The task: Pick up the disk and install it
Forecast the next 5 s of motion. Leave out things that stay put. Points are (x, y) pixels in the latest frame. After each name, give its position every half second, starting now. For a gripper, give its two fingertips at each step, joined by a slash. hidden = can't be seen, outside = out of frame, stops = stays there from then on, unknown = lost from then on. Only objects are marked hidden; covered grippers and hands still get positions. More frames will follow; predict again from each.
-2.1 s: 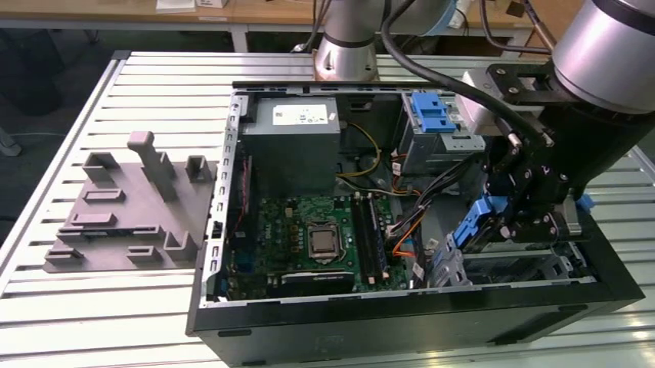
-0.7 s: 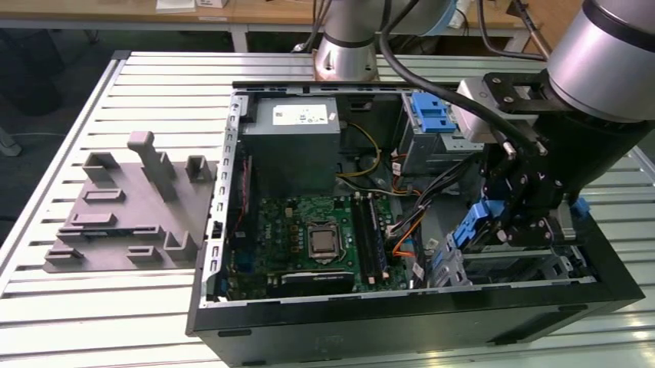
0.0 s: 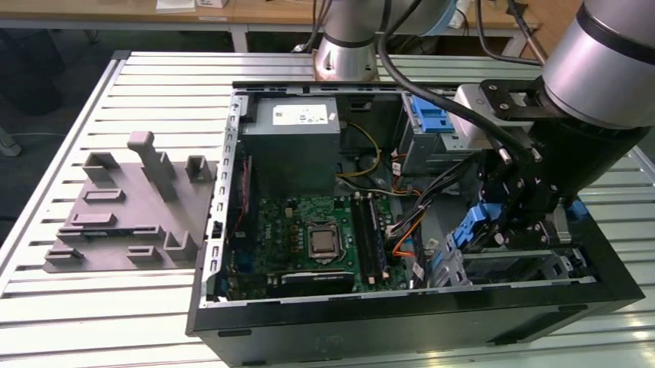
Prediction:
hard disk in blue caddy: (506, 238) (505, 239) (493, 251) (484, 261) stops
black robot gripper: (483, 247)/(480, 230) (482, 248)/(479, 231) (483, 250)/(475, 222) (483, 249)/(474, 218) (481, 242)/(477, 227) (479, 239)/(478, 229) (479, 237)/(477, 230) (478, 236)/(477, 230) (478, 236)/(477, 230) (485, 236)/(484, 230) (494, 236)/(493, 229)

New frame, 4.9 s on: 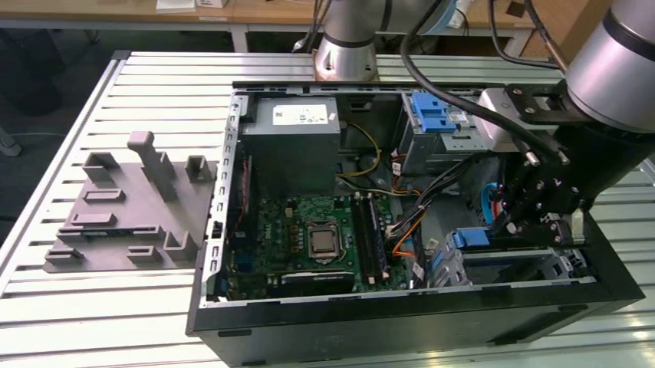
black robot gripper: (492, 236)/(491, 230) (499, 234)/(498, 227) (504, 231)/(503, 225) (514, 229)/(513, 223) (518, 226)/(517, 220) (521, 223)/(520, 217) (525, 217)/(524, 211) (529, 213)/(528, 206) stops

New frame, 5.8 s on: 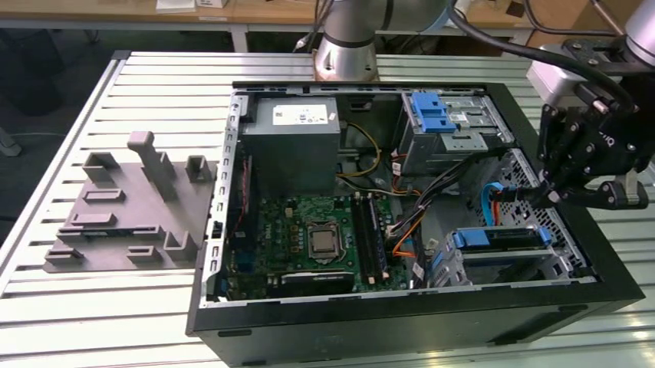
black robot gripper: (532, 204)/(530, 198) (532, 203)/(530, 197) (532, 201)/(530, 195) (531, 200)/(529, 194) (531, 198)/(529, 192) (527, 195)/(525, 188) (526, 195)/(521, 183) (525, 197)/(518, 179) (522, 199)/(515, 178) (520, 199)/(512, 179) (517, 197)/(511, 182)

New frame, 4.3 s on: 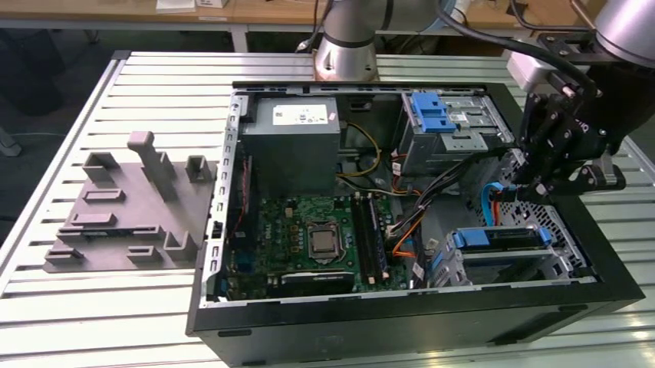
black power cable connector: (504, 195) (502, 195) (501, 195) (500, 195) (500, 196) (499, 197) (501, 199) (508, 202) (515, 205) stops
black robot gripper: (521, 199)/(513, 178) (518, 198)/(512, 181) (516, 196)/(511, 184) (514, 197)/(510, 188) (516, 206)/(512, 197) (515, 210)/(512, 200) (514, 212)/(511, 203) (514, 215)/(511, 206) (515, 219)/(512, 210) (515, 221)/(511, 212) (514, 224)/(511, 215)

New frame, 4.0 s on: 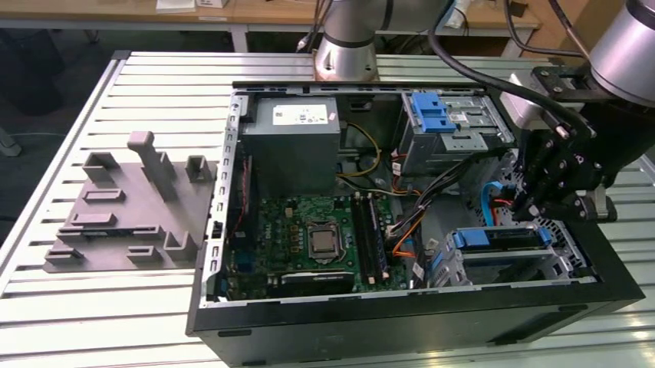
black robot gripper: (515, 219)/(512, 210) (515, 221)/(511, 212) (514, 224)/(511, 215) (514, 227)/(511, 218) (514, 229)/(511, 220) (513, 232)/(510, 222) stops

